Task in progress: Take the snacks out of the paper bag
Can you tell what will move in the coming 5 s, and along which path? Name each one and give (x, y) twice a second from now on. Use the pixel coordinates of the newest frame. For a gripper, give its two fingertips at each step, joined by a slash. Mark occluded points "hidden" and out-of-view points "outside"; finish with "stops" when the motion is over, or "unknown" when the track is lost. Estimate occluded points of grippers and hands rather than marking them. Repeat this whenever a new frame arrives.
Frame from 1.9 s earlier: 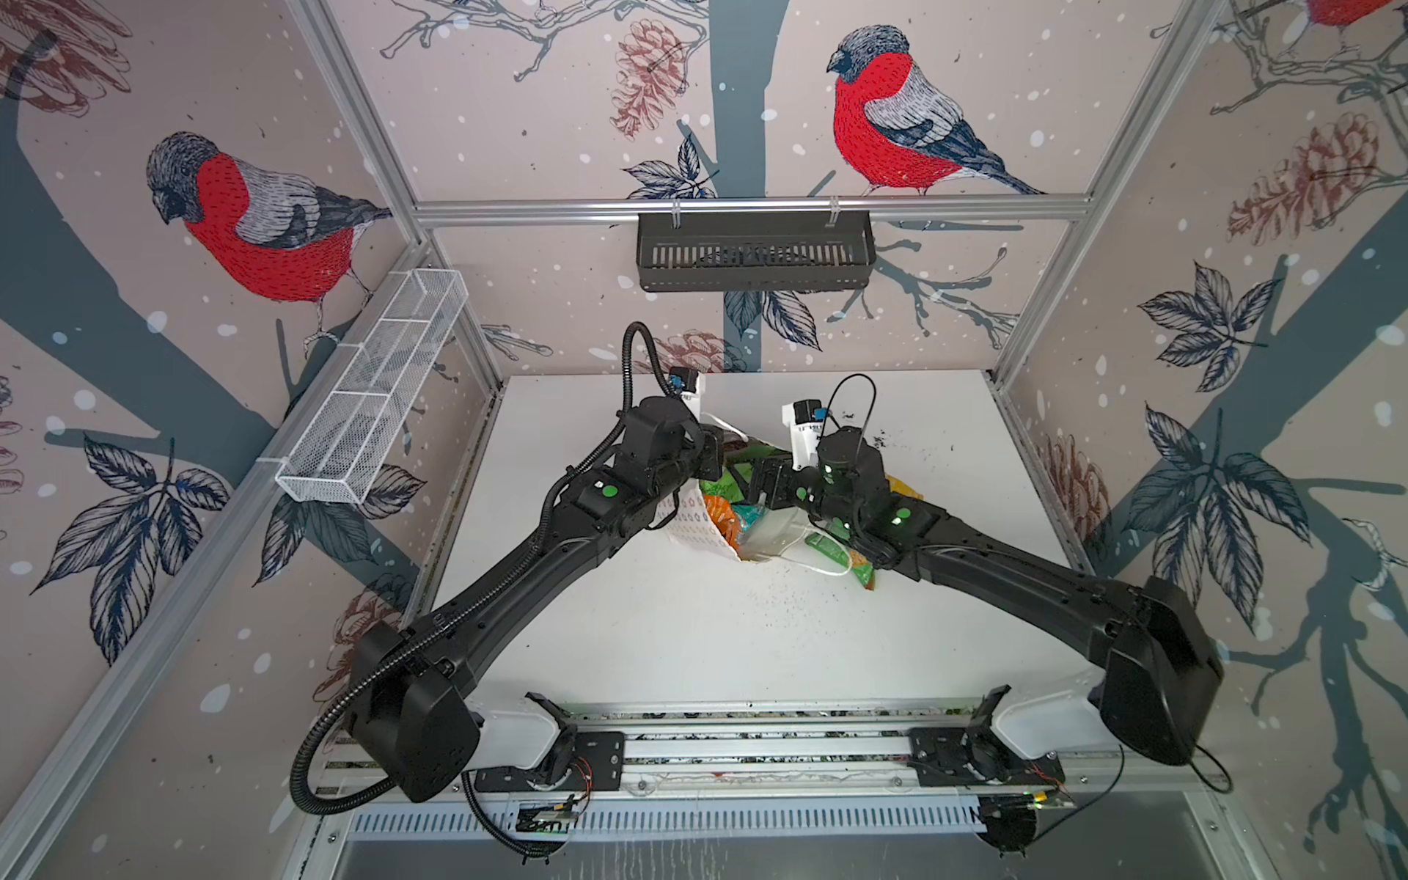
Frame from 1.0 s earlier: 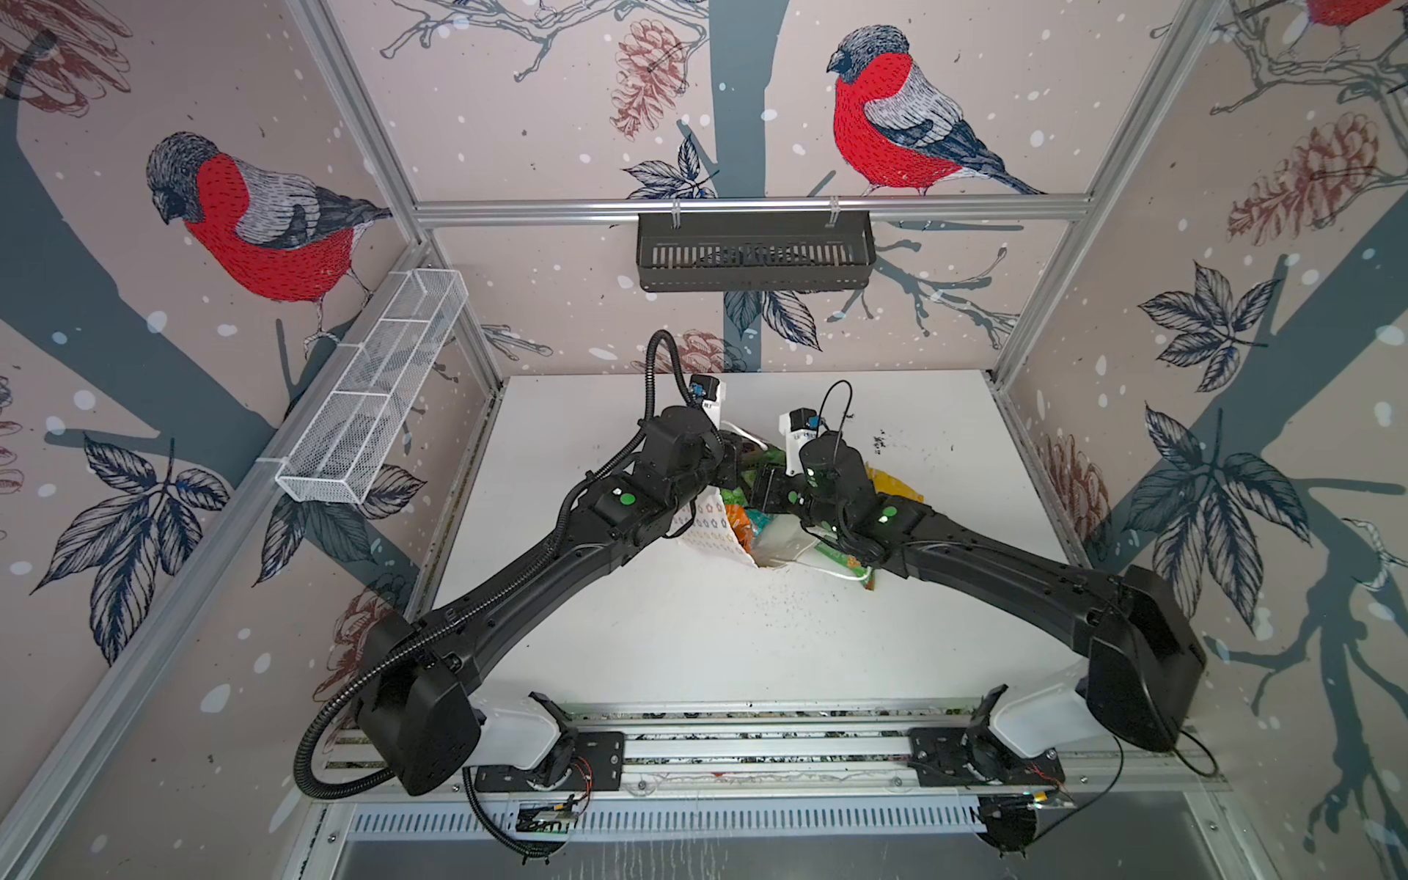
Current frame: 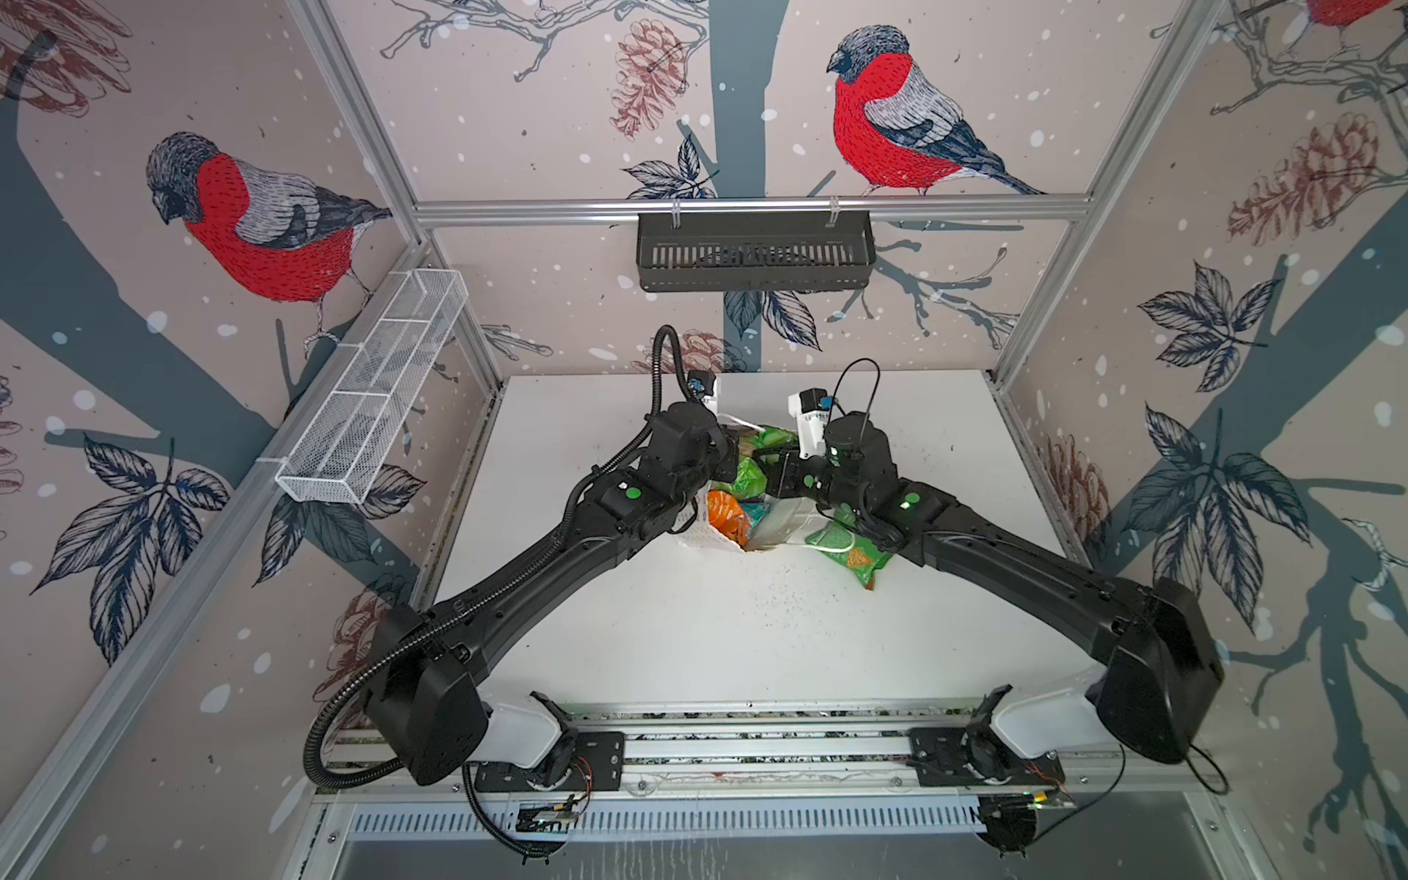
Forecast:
bright green chip bag: (761, 466) (769, 455) (784, 440) (799, 422) (821, 406) (845, 390) (870, 380) (898, 400) (901, 432) (915, 466) (926, 480)
robot's right gripper: (754, 454)/(755, 454) (778, 437)/(780, 437) (802, 415)/(803, 415) (828, 397)/(829, 397) (857, 382)/(859, 382) (885, 367)/(886, 367) (903, 352)/(904, 353) (916, 382)/(918, 382) (916, 412)/(918, 412) (924, 448)/(925, 448) (896, 468)/(930, 485)

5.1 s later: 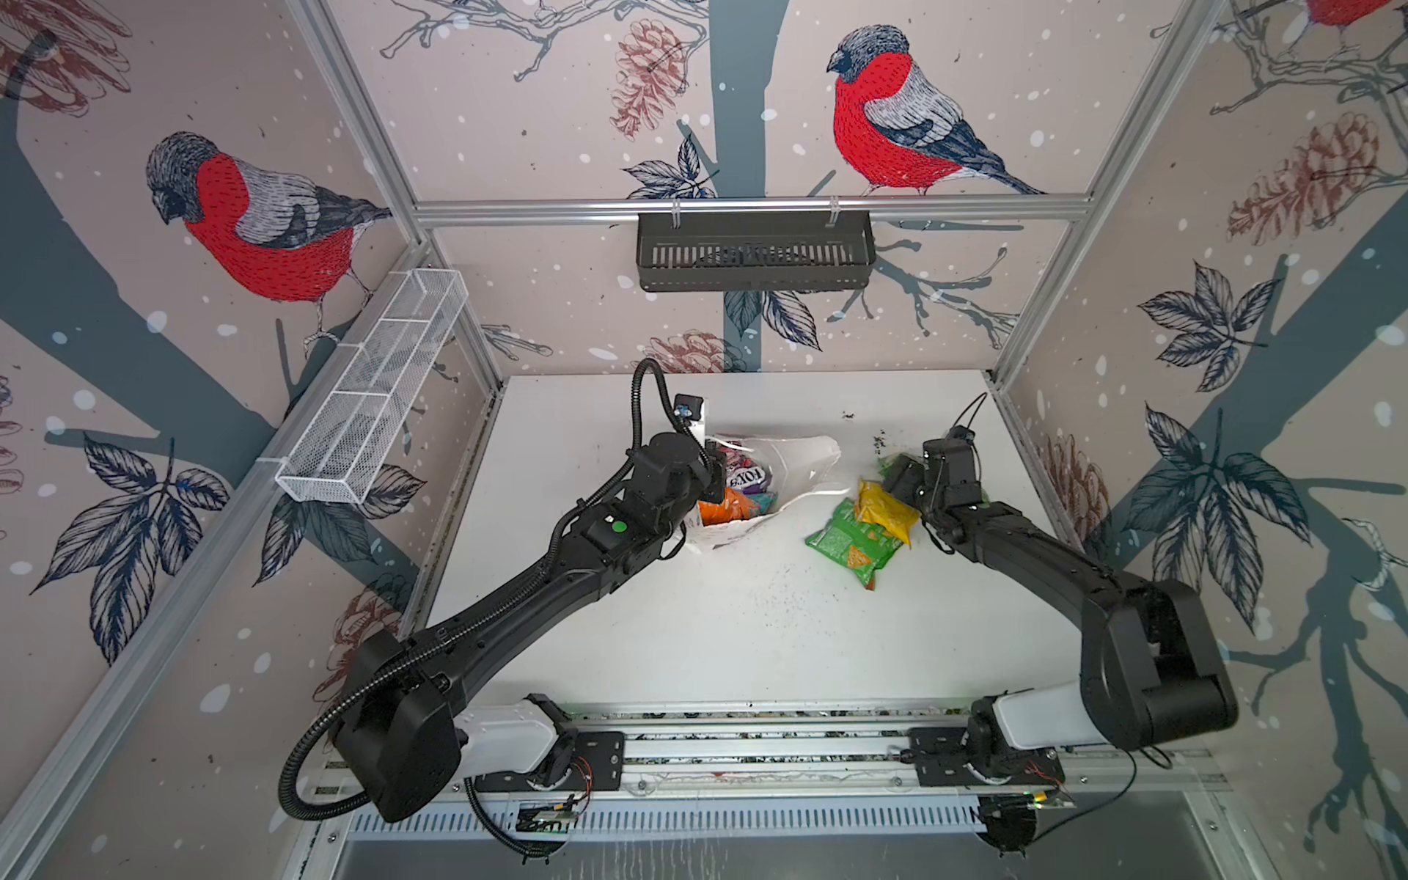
white paper bag: (748, 484) (737, 473) (725, 457) (716, 456) (706, 466) (708, 473) stops
orange snack packet: (726, 506) (715, 494) (702, 479) (696, 483) (684, 499) (689, 504) stops
purple candy packet: (744, 473) (738, 469) (728, 461) (714, 457) (691, 469) hidden hidden hidden hidden hidden hidden
robot's left gripper: (712, 445)/(714, 445) (703, 429)/(705, 429) (684, 389)/(686, 389) (659, 387)/(661, 387) (658, 412)/(660, 412) (675, 423)/(677, 423) stops
robot's right gripper: (893, 468)/(934, 489) (885, 461)/(934, 483) (881, 463)/(931, 484) (872, 462)/(924, 478) (841, 458)/(893, 465) (794, 487)/(832, 475) (746, 510)/(770, 497) (710, 504)/(730, 495) (689, 512)/(708, 506) (683, 524)/(698, 520) (691, 515)/(692, 515)

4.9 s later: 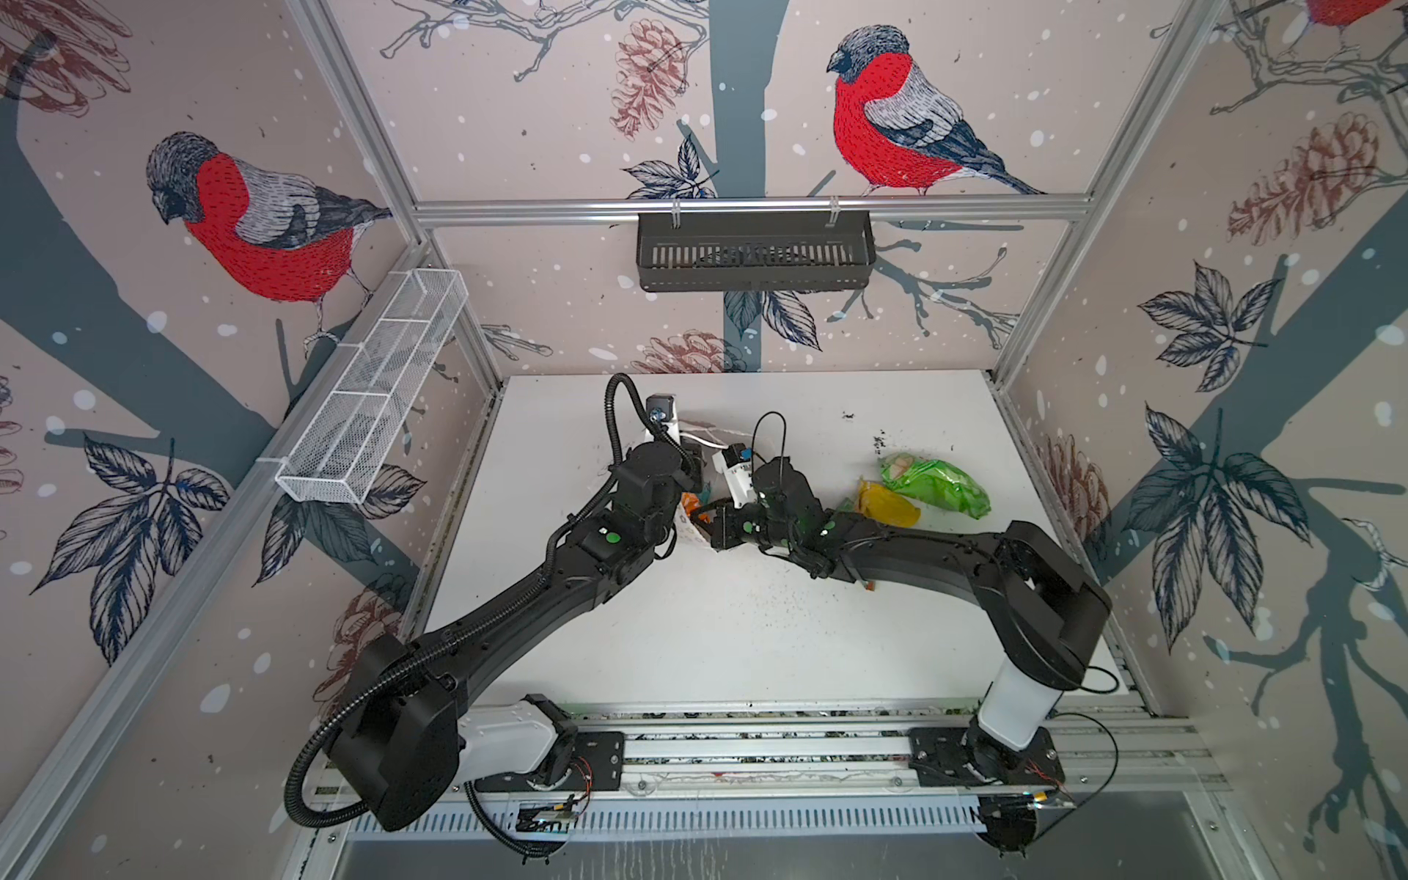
orange snack packet: (695, 510) (707, 486) (725, 461) (765, 444) (830, 440) (899, 471) (918, 509) (934, 526) (944, 537) stops
robot's right gripper: (691, 516)/(692, 516) (703, 498)/(704, 497) (733, 474)/(734, 474) (777, 461)/(779, 461) (844, 458)/(846, 458) (902, 493)/(904, 493) (937, 534)/(939, 535) (947, 547)/(956, 553) (910, 512)/(954, 539) (835, 498)/(880, 500) (768, 518)/(795, 505)

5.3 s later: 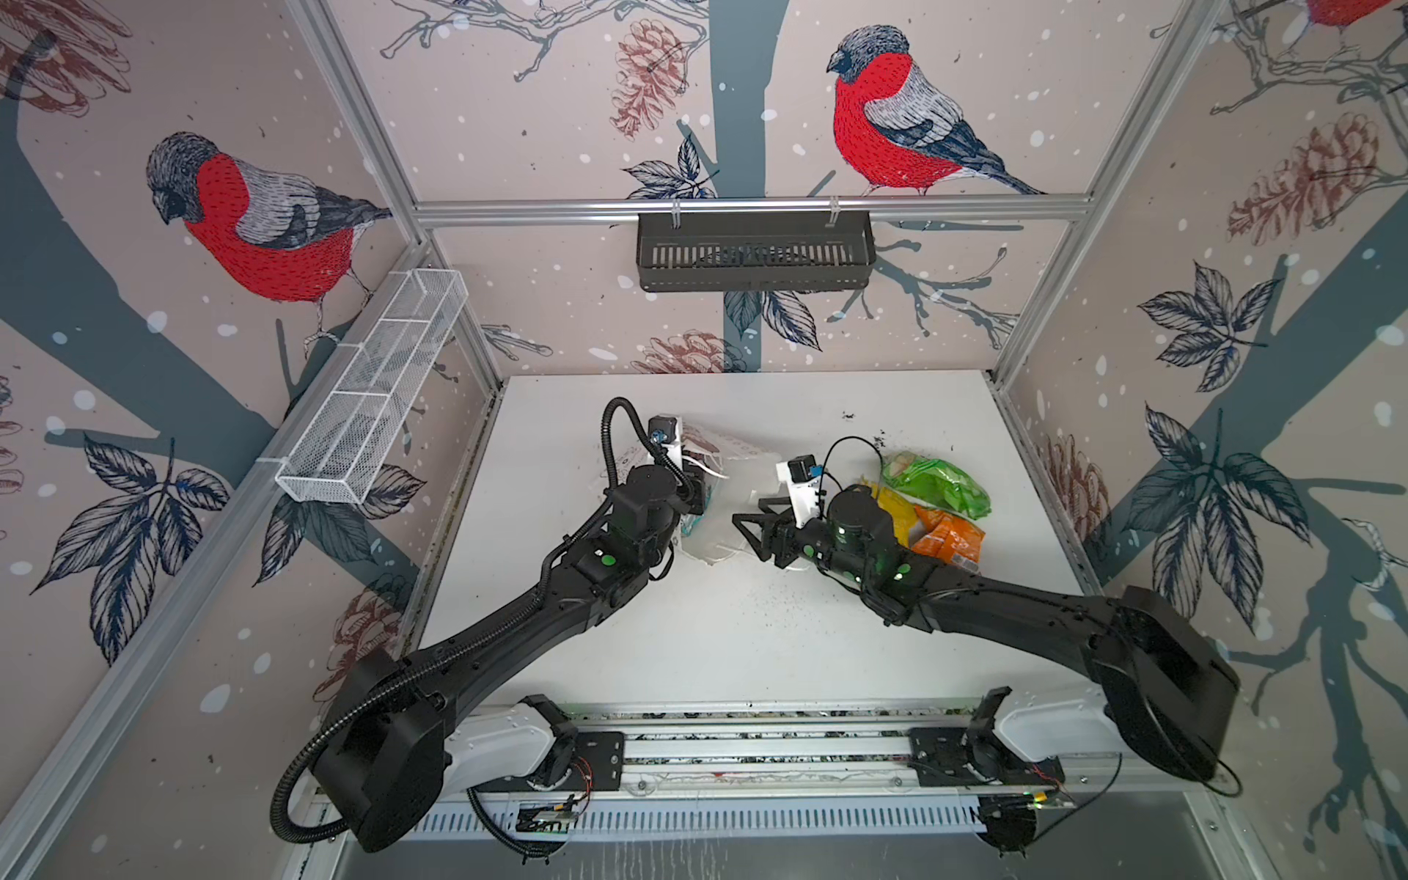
white paper bag: (711, 488) (708, 490) (706, 491) (705, 490) (703, 489) (702, 488) (700, 487) (697, 486) (689, 482) stops
robot's right gripper: (734, 518)/(758, 504) (702, 520)/(724, 506) (696, 527)/(716, 513) (686, 527)/(707, 512) (674, 531)/(694, 516) (671, 516)/(696, 500) (662, 500)/(687, 484) (674, 486)/(676, 485) (683, 488)/(684, 487) (670, 494)/(705, 473) (651, 480)/(686, 460)

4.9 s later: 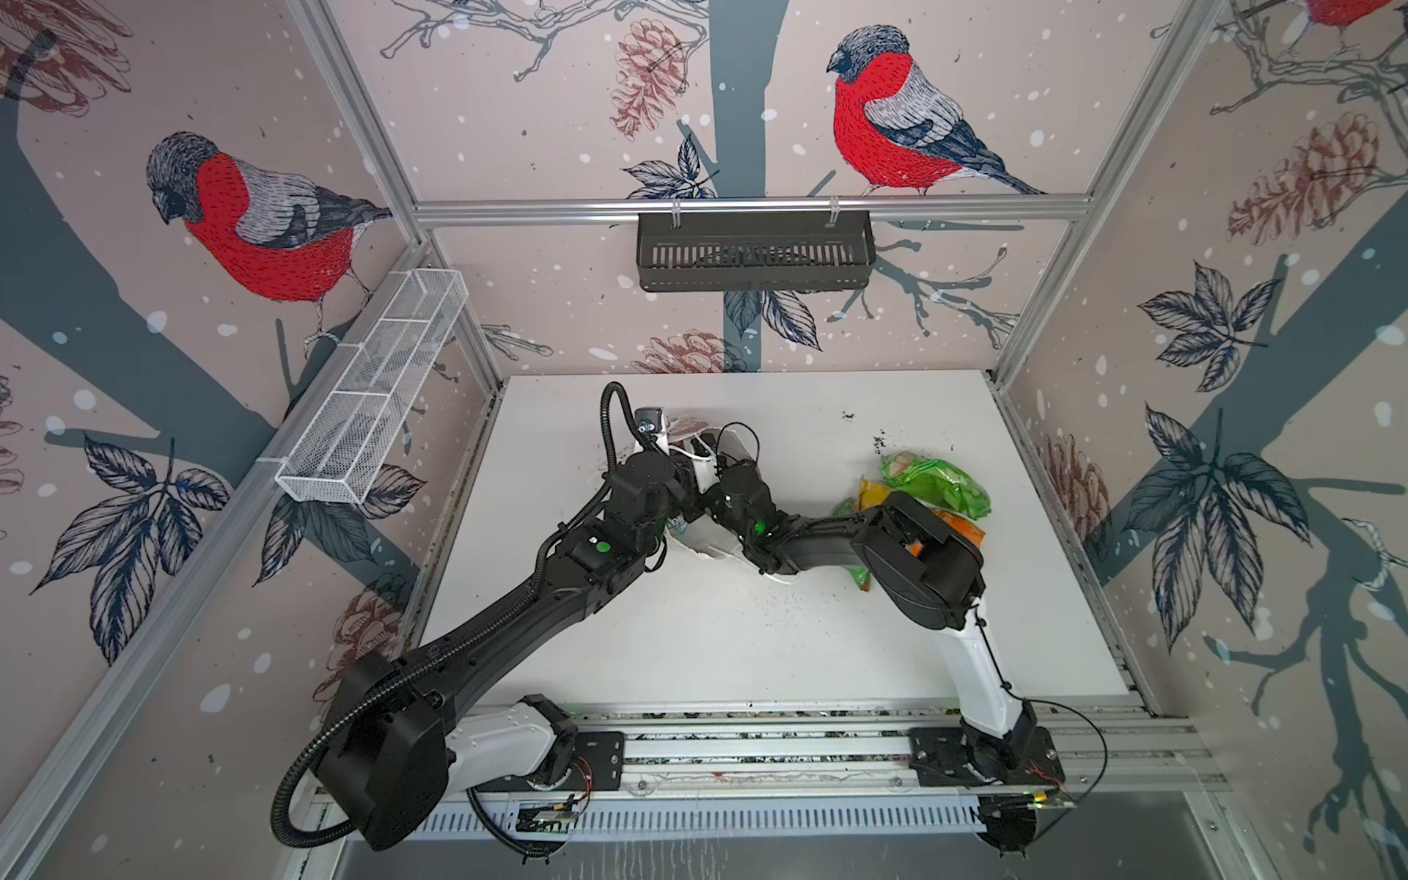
white paper bag: (682, 484) (679, 484) (677, 482) (673, 479) (667, 478) (661, 480) (653, 480) (645, 480) (634, 480) stops
robot's left gripper: (667, 446)/(669, 446) (662, 448)/(665, 448) (656, 447)/(657, 447) (654, 443)/(656, 443) (660, 447)/(662, 447) (663, 450)/(665, 450) (654, 454)/(656, 454) (643, 458)/(645, 458) (649, 465)/(651, 465) (650, 469)/(652, 469) (644, 457)/(646, 457)
robot's right gripper: (652, 480)/(688, 460) (656, 475)/(675, 465) (674, 465)/(675, 464) (669, 471)/(691, 458) (650, 481)/(667, 471) (648, 472)/(649, 471) (662, 473)/(664, 472) (649, 486)/(672, 472) (621, 487)/(645, 474) (632, 476)/(634, 475) (665, 484)/(667, 483)

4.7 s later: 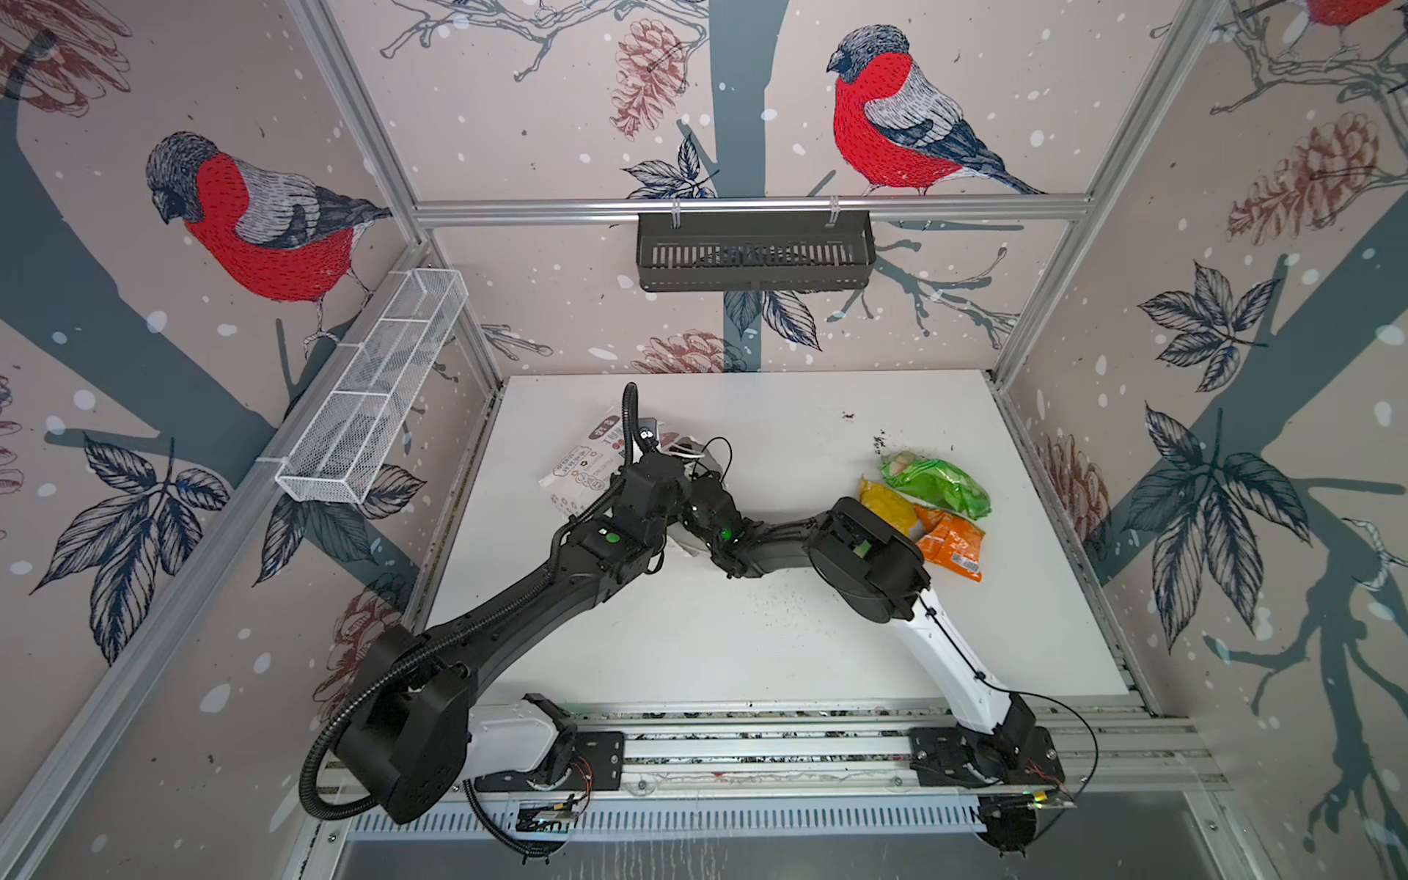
white paper bag: (629, 480) (631, 473) (633, 473) (634, 473) (634, 475) (633, 477) (631, 487) (626, 487) (626, 466) (642, 439) (669, 449)
purple candy packet: hidden hidden (702, 469) (711, 455) (734, 444) (751, 445) (778, 447) (792, 457) (791, 469) stops
robot's left gripper: (648, 462)/(650, 462) (642, 456)/(644, 455) (635, 456)/(637, 455) (635, 455)/(637, 454) (635, 456)/(637, 455) (635, 456)/(636, 456) (623, 463)/(625, 462) (621, 471)/(623, 471) (633, 445)/(635, 445) (684, 417)/(686, 417) (694, 441)/(696, 442)
robot's right gripper: (648, 479)/(649, 479) (678, 483)/(679, 482) (708, 486)/(710, 485) (728, 476)/(729, 476) (754, 469)/(756, 468) (769, 466)/(771, 466) (797, 467)/(799, 467) (808, 475)/(810, 476) (796, 479)/(838, 488) (812, 474)/(855, 485) (808, 490)/(853, 497)

